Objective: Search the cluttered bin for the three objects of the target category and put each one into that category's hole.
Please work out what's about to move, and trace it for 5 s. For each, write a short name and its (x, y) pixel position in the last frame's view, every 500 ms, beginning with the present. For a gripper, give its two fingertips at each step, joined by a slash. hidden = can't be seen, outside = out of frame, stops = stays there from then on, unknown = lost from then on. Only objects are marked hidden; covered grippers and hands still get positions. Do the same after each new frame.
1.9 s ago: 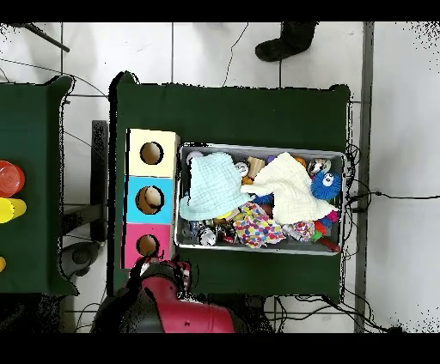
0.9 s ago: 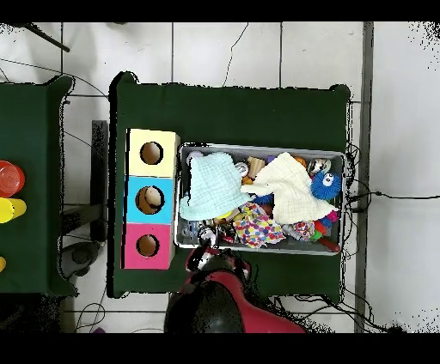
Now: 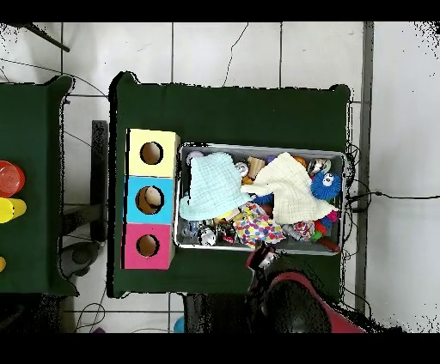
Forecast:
robot gripper: (260, 247)/(286, 263) (280, 248)/(305, 264) (277, 250)/(304, 263) (267, 242)/(297, 252) (264, 231)/(295, 240) (261, 223)/(291, 232) (254, 219)/(284, 228) (249, 219)/(279, 228) (247, 221)/(277, 229) (248, 222)/(276, 229) (251, 225)/(273, 230)

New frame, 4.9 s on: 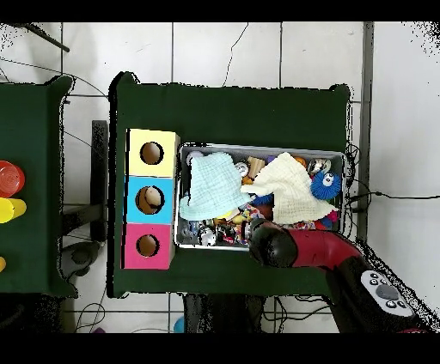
multicoloured polka-dot wrapper: (258, 227) (258, 227) (261, 227) (263, 233) (265, 231) (265, 227) (264, 222) (263, 215) (257, 206) (228, 198) (184, 192)
robot gripper: (250, 225)/(274, 230) (257, 226)/(266, 229) (260, 228)/(266, 230) (262, 234)/(268, 236) (264, 234)/(270, 236) (264, 229)/(270, 231) (263, 223)/(269, 225) (264, 215)/(270, 217) (257, 207)/(263, 210) (226, 200)/(233, 202) (180, 194)/(187, 197)

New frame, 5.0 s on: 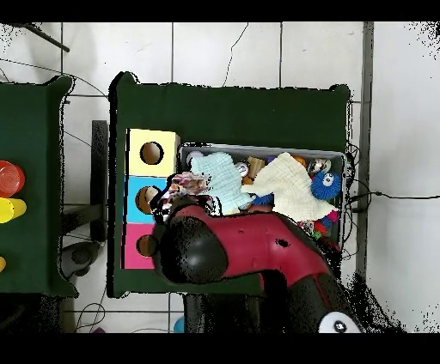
multicoloured polka-dot wrapper: (184, 192) (159, 184) (162, 172) (178, 168) (179, 169) (178, 163) (166, 148) (165, 138) (165, 138) stops
robot gripper: (180, 194)/(187, 197) (155, 187)/(162, 190) (157, 174)/(164, 177) (172, 168)/(178, 171) (173, 170)/(179, 173) (172, 164)/(178, 167) (160, 150)/(166, 153) (160, 141)/(166, 144) (158, 143)/(164, 146) stops

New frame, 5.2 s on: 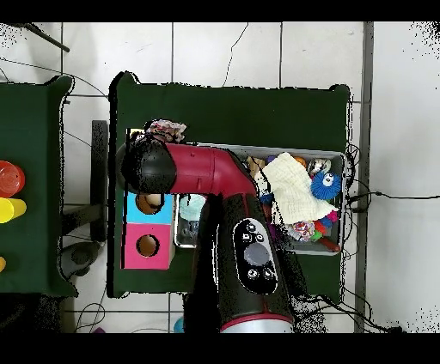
multicoloured polka-dot wrapper: (162, 139) (157, 138) hidden (151, 174) (149, 172) (153, 174) (160, 177) (160, 168) (153, 138) (151, 136) (151, 135)
robot gripper: (155, 142)/(161, 145) (150, 141)/(156, 144) (149, 160)/(155, 162) (146, 172)/(153, 174) (144, 172)/(151, 174) (148, 172)/(155, 174) (155, 174)/(161, 177) (154, 167)/(160, 169) (147, 145)/(153, 147) stops

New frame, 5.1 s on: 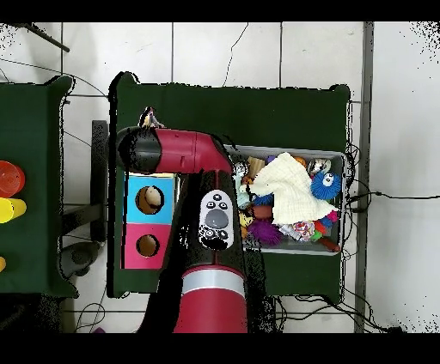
multicoloured polka-dot wrapper: (151, 135) (155, 146) (157, 155) (156, 154) (155, 153) (155, 154) (155, 154) (154, 154) (152, 156) (150, 155) (147, 144)
robot gripper: (146, 141)/(153, 144) (150, 150)/(157, 152) (152, 155)/(158, 158) (151, 156)/(157, 158) (151, 155)/(157, 157) (151, 156)/(157, 158) (151, 156)/(157, 158) (151, 156)/(157, 158) (148, 158)/(154, 160) (146, 157)/(152, 159) (144, 148)/(150, 150)

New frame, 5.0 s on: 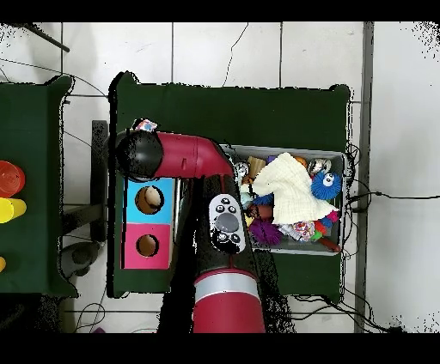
multicoloured polka-dot wrapper: (147, 144) (148, 146) (149, 154) (147, 160) (146, 146) (149, 131) (153, 124) (160, 131) (159, 133) (153, 131) (147, 129)
robot gripper: (144, 148)/(150, 150) (144, 150)/(151, 152) (145, 158)/(151, 160) (142, 163)/(148, 165) (139, 148)/(145, 150) (142, 133)/(148, 135) (146, 126)/(152, 128) (152, 133)/(159, 135) (153, 136)/(159, 138) (147, 135)/(153, 137) (142, 133)/(148, 135)

